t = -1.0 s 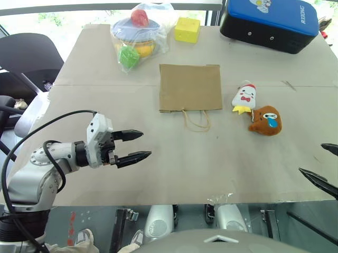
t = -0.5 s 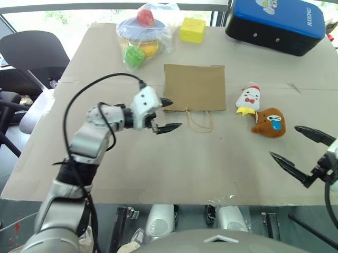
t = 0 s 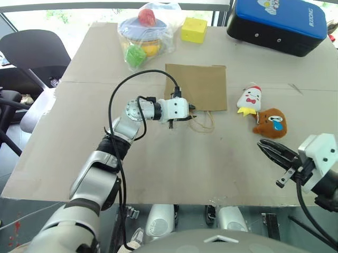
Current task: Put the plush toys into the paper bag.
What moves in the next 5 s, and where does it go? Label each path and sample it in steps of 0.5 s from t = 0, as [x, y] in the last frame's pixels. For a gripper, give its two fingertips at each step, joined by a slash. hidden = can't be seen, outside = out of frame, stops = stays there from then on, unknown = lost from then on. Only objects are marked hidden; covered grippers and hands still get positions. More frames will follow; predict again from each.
brown paper bag: [196, 88] [198, 93] [198, 92] [198, 91] [200, 89] [200, 86] [185, 95] [179, 107] [181, 105] [181, 103] [180, 101]
white rocket plush toy: [250, 101] [249, 100] [247, 100] [250, 88] [254, 48] [217, 85] hidden [180, 120] [183, 117] [186, 116] hidden
brown plush toy: [271, 123] [269, 123] [267, 122] [267, 122] [267, 122] [266, 121] [266, 121] [267, 121] [267, 122] [265, 113] hidden
left gripper: [195, 108]/[196, 116] [194, 80]/[195, 84] [191, 67]/[192, 68] [191, 65]/[192, 66] [200, 60]/[201, 62] [206, 49]/[207, 52] [201, 65]/[202, 67] [185, 87]/[186, 89] [191, 78]/[192, 80] [192, 75]/[193, 77] [192, 80]/[193, 82]
right gripper: [257, 143]/[260, 140] [243, 118]/[258, 111] [236, 107]/[253, 101] [245, 88]/[256, 84] [251, 42]/[259, 40] [215, 81]/[222, 79] [186, 103]/[189, 97] [200, 110]/[215, 99] [254, 122]/[269, 112] [262, 116]/[267, 110] [182, 110]/[185, 103]

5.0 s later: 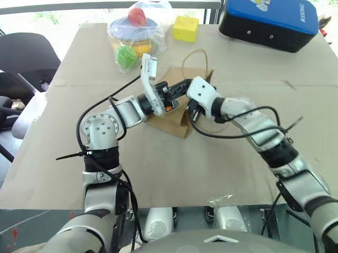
brown paper bag: [180, 101] [165, 100] [167, 100] [174, 100] [197, 99] [206, 104] [211, 106] [212, 106] [212, 103] [208, 103] [204, 103]
brown plush toy: hidden hidden [178, 108] [184, 106] [207, 97] [217, 106] [220, 107] [220, 105] [220, 100] hidden hidden
left gripper: [192, 80]/[193, 82] [182, 89]/[183, 91] [180, 85]/[182, 87] [183, 77]/[184, 79] [176, 48]/[178, 51] [182, 77]/[184, 80] [160, 87]/[163, 97] [171, 106]/[174, 125] [184, 107]/[188, 128] [186, 102]/[188, 109] [185, 100]/[186, 102]
right gripper: [182, 110]/[185, 103] [178, 113]/[186, 101] [192, 119]/[202, 106] [199, 112]/[200, 110] [212, 75]/[216, 70] [223, 110]/[230, 101] [241, 129]/[252, 112] [221, 145]/[223, 141] [202, 129]/[204, 125] [224, 142]/[228, 135] [246, 154]/[257, 139]

